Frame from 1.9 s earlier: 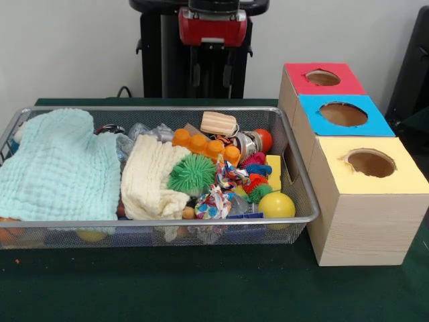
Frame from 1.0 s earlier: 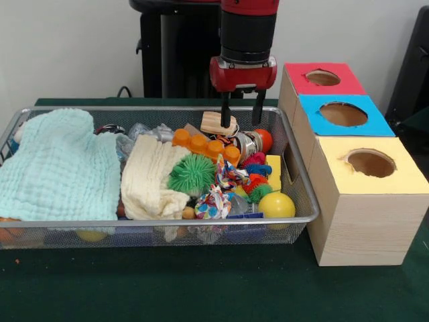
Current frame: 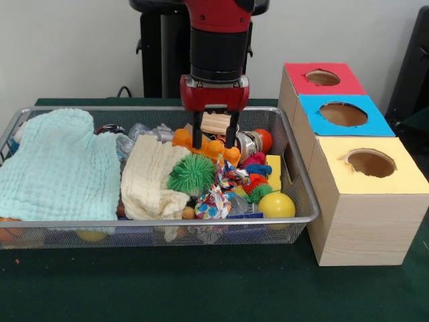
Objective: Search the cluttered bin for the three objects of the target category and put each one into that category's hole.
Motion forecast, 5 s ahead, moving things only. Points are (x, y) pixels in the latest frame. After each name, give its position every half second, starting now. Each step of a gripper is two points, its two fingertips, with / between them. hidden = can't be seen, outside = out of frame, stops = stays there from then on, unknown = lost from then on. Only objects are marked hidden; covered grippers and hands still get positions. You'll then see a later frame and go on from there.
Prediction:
green spiky toy with eyes: (192, 175) (192, 176) (191, 177) (192, 180) (190, 185) (187, 188) (190, 190) (194, 190) (194, 189) (198, 180) (191, 144)
crumpled polka-dot paper: (230, 174) (230, 175) (227, 179) (225, 184) (223, 187) (221, 188) (223, 190) (225, 190) (225, 189) (224, 185) (215, 162)
long orange building block: (206, 148) (206, 148) (206, 149) (207, 151) (207, 152) (207, 152) (207, 152) (208, 152) (208, 152) (209, 149) (211, 137)
gripper: (223, 148)/(199, 149) (228, 158)/(205, 160) (208, 172)/(184, 173) (202, 196)/(179, 197) (203, 204)/(180, 206) (198, 209)/(175, 212) (202, 214)/(179, 216) (208, 215)/(185, 217) (207, 213)/(185, 214) (198, 207)/(197, 207) (196, 161)/(196, 161)

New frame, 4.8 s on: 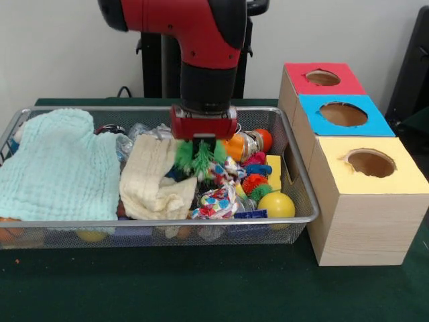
green spiky toy with eyes: (200, 156) (168, 118) (145, 113) (141, 126) (143, 133) stops
crumpled polka-dot paper: (224, 172) (193, 141) (170, 137) (167, 148) (178, 160) (194, 167) (202, 168) (202, 168) (202, 168) (201, 170) (198, 173)
gripper: (200, 183)/(200, 183) (173, 126)/(173, 126) (137, 130)/(137, 130) (136, 147)/(135, 147) (154, 153)/(132, 154) (158, 150)/(132, 151) (187, 123)/(159, 124) (228, 127)/(202, 129) (226, 153)/(200, 155) (217, 168)/(193, 171) (205, 181)/(180, 183)

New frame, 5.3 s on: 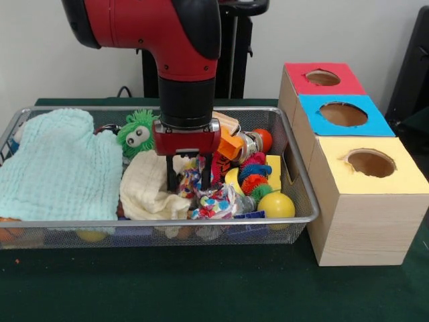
cream cloth: (155, 187) (154, 189) (157, 190) (159, 190) (157, 191) (153, 191) (153, 191) (153, 191) (160, 182) (173, 162) (186, 147)
brown plush monkey: (185, 222) (185, 223) (186, 224) (189, 223) (186, 222) (180, 220) (176, 219) (174, 218) (186, 195) (206, 160) (225, 133)
crumpled polka-dot paper: (195, 176) (197, 182) (200, 178) (203, 177) (205, 178) (207, 176) (207, 176) (207, 176) (222, 173) (241, 169) (244, 170)
crumpled polka-dot paper: (215, 210) (220, 211) (231, 209) (230, 209) (226, 210) (221, 211) (221, 211) (221, 211) (218, 211) (205, 211) (193, 212)
gripper: (199, 189)/(175, 191) (197, 207)/(171, 208) (206, 220)/(178, 221) (208, 230)/(181, 231) (199, 237)/(173, 238) (183, 235)/(157, 234) (177, 234)/(163, 234) (170, 234)/(170, 234) (176, 221)/(176, 221) (206, 174)/(206, 174) (222, 152)/(222, 152)

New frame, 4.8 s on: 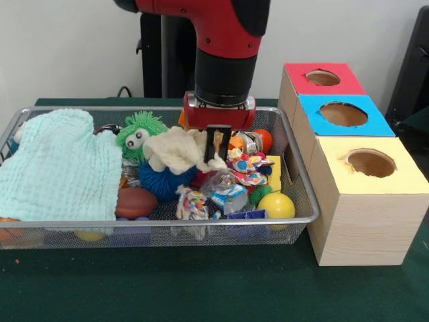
cream cloth: (181, 151) (191, 144) (194, 142) (195, 150) (197, 157) (198, 161) stops
brown plush monkey: (217, 143) (234, 123) (242, 117) (261, 118) (262, 118) (261, 119) stops
crumpled polka-dot paper: (247, 168) (241, 171) (241, 172) (244, 172) (246, 175) stops
long orange building block: (211, 132) (211, 134) (211, 134) (210, 136) (208, 141) (206, 144) stops
gripper: (213, 163)/(213, 163) (229, 146)/(229, 146) (240, 136)/(231, 136) (249, 134)/(225, 134) (256, 131)/(233, 132) (275, 102)/(253, 103) (282, 97)/(260, 98) (254, 112)/(232, 110) (247, 113)/(225, 110) (248, 115)/(226, 113) (241, 118)/(221, 115)

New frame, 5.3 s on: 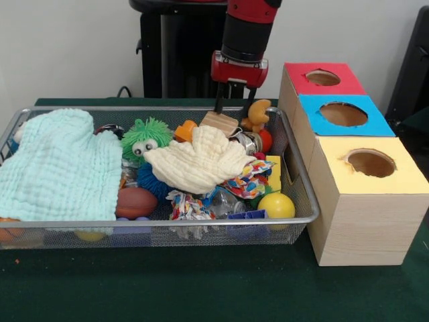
brown plush monkey: (256, 116) (270, 118) (271, 119) (273, 120) (275, 122) (277, 124) (277, 124) (278, 121) (278, 116) (272, 138) (272, 138)
gripper: (240, 116)/(220, 113) (257, 114)/(237, 111) (260, 115)/(240, 112) (264, 117)/(243, 114) (269, 118)/(249, 116) (271, 120)/(251, 118) (271, 120)/(250, 119) (275, 113)/(254, 111) (281, 105)/(260, 103) (285, 107)/(264, 104) (286, 109)/(264, 106)

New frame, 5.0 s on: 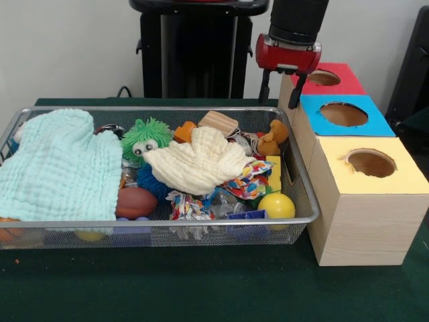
gripper: (286, 108)/(264, 105) (278, 119)/(256, 117) (270, 144)/(247, 142) (276, 152)/(254, 150) (287, 147)/(265, 145) (289, 141)/(267, 137) (283, 137)/(261, 129) (274, 138)/(253, 129) (260, 135)/(241, 125) (264, 133)/(247, 122) (275, 135)/(261, 124)

